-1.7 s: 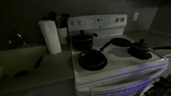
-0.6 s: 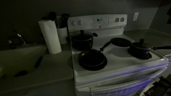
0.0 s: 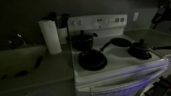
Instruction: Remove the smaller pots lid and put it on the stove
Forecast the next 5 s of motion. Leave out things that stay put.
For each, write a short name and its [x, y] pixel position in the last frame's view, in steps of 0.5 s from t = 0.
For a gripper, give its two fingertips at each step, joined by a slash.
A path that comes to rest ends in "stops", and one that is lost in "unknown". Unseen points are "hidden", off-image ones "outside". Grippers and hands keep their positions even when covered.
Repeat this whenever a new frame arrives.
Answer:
gripper: [170, 30]/[154, 29] [160, 35]/[146, 31] [157, 38]/[145, 35] [156, 38]/[144, 35] [150, 38]/[138, 36] [148, 41]/[136, 38] [150, 42]/[137, 39] [150, 43]/[138, 41] [149, 44]/[139, 41] [147, 44]/[140, 42] [146, 43]/[141, 42]

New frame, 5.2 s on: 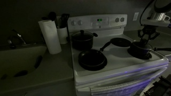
small glass pot lid: [142, 45] [143, 44] [142, 43] [142, 42] [142, 40] [142, 37] [141, 35] [137, 33] [131, 34] [125, 35] [123, 39]
gripper: [146, 43]/[141, 42] [147, 43]/[141, 41] [146, 41]/[141, 40] [146, 40]/[141, 39] [146, 39]/[141, 38] [146, 36]/[141, 36] [145, 33]/[139, 32] [141, 31]/[136, 31] [133, 32]/[128, 32] [129, 34]/[124, 33] [126, 38]/[121, 37]

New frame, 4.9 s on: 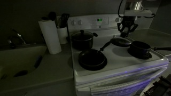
small glass pot lid: [123, 39] [122, 44] [122, 48] [123, 48] [124, 50] [120, 51] [118, 52] [117, 53] [116, 54] [116, 55] [117, 56]
gripper: [126, 37]/[121, 36] [126, 42]/[121, 42] [125, 46]/[120, 46] [126, 47]/[121, 46] [127, 48]/[122, 47] [123, 51]/[119, 50] [121, 51]/[116, 51] [119, 53]/[114, 53] [118, 53]/[113, 53] [118, 54]/[113, 53] [119, 55]/[115, 53]

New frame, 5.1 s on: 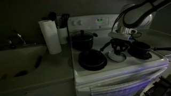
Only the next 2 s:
gripper: [119, 55]/[115, 53] [123, 56]/[115, 53] [128, 54]/[117, 52] [129, 49]/[117, 48] [129, 44]/[117, 44]

